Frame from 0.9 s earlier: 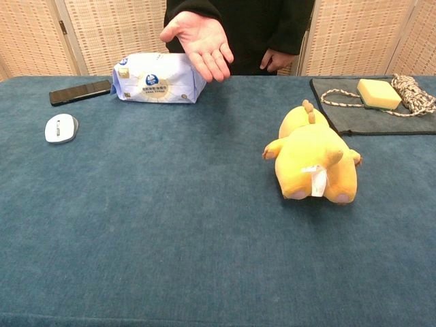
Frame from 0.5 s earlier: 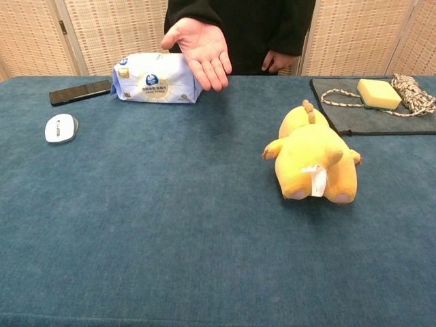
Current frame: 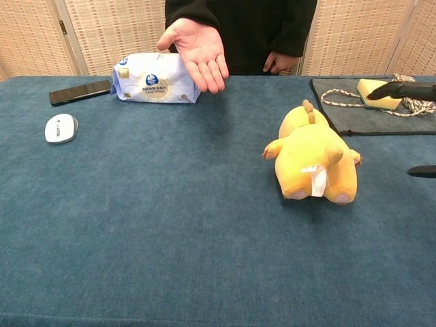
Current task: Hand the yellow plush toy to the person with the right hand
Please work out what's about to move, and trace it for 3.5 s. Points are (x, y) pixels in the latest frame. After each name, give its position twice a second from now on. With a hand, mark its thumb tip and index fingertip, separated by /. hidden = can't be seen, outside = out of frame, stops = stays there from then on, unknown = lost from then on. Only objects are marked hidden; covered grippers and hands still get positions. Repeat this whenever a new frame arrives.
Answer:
yellow plush toy: (314, 155) (311, 153) (302, 118) (274, 40) (213, 20) (211, 35) (206, 15) (200, 16)
five-fingered robot hand: (408, 172)/(368, 97) (319, 187)/(289, 127) (311, 137)/(292, 80) (281, 45)/(270, 0) (209, 18)/(211, 0) (208, 46)/(217, 3) (264, 10)/(269, 0) outside
human hand on the left: (158, 47)/(204, 91) (157, 46)/(206, 91) (160, 48)/(208, 91) (163, 49)/(212, 92) (165, 37)/(221, 76) (171, 41)/(215, 75) (168, 29)/(213, 59) (166, 29)/(207, 58)

